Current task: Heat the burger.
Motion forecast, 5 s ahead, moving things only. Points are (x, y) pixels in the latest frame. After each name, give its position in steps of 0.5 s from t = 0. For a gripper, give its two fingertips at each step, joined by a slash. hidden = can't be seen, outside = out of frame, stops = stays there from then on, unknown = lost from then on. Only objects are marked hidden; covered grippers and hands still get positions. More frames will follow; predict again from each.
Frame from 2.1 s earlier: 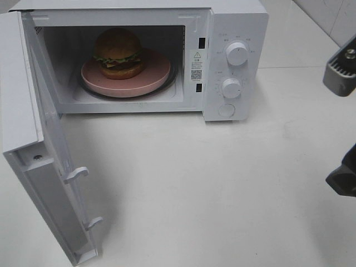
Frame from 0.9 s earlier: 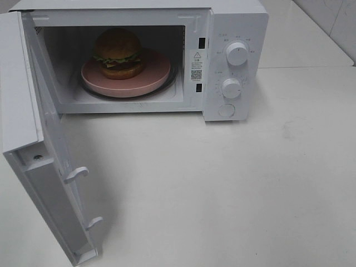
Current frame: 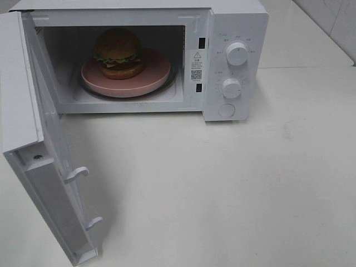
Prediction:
white microwave door: (48, 130) (48, 130) (48, 130) (48, 130) (48, 130) (48, 130) (48, 130) (48, 130) (48, 130) (78, 109) (110, 86)

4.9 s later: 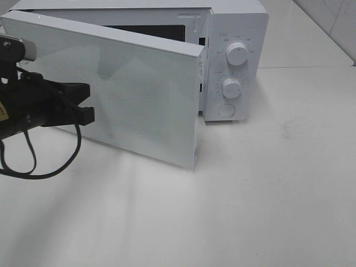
white microwave door: (109, 88) (111, 77) (113, 72) (113, 67) stops
left gripper: (40, 77)/(88, 90) (87, 72)/(134, 79) (123, 62)/(168, 66) (144, 60)/(187, 63) (138, 54)/(181, 56) (124, 71)/(173, 76) (62, 114)/(119, 133) (0, 83)/(49, 96) outside outside outside

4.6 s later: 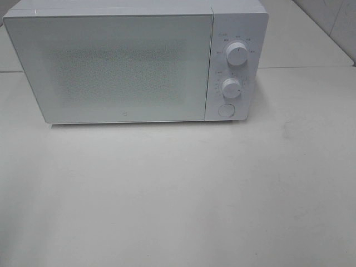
right gripper: outside outside outside outside outside outside outside outside (353, 71)/(355, 70) (325, 74)/(355, 72) (294, 87)/(342, 84)

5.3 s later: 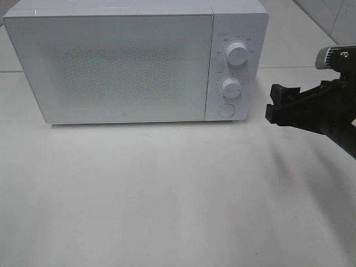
right gripper: (273, 91)/(324, 87) (252, 93)/(302, 91) (232, 94)/(280, 92) (217, 90)/(261, 90) (215, 88)/(257, 89) (213, 86)/(254, 87) (216, 86)/(250, 88) (218, 87)/(245, 88) (221, 87)/(241, 88) (222, 84)/(241, 91) (228, 80)/(236, 97)

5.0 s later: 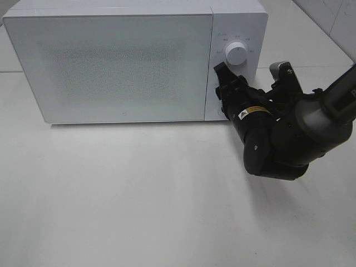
right gripper: (228, 80)/(236, 97) (231, 79)/(231, 98) (232, 79)/(229, 98) (230, 80)/(230, 104) (226, 83)/(231, 116) (230, 102)/(246, 131) (241, 132)/(268, 148) (257, 161)/(298, 166) outside outside outside

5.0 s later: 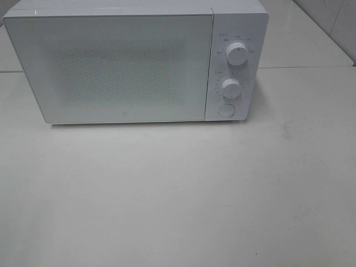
right gripper: outside outside outside outside outside outside (306, 92)/(354, 85) (301, 107)/(350, 105) (269, 117)/(318, 115) (237, 128)/(286, 126) (237, 128)/(271, 137)

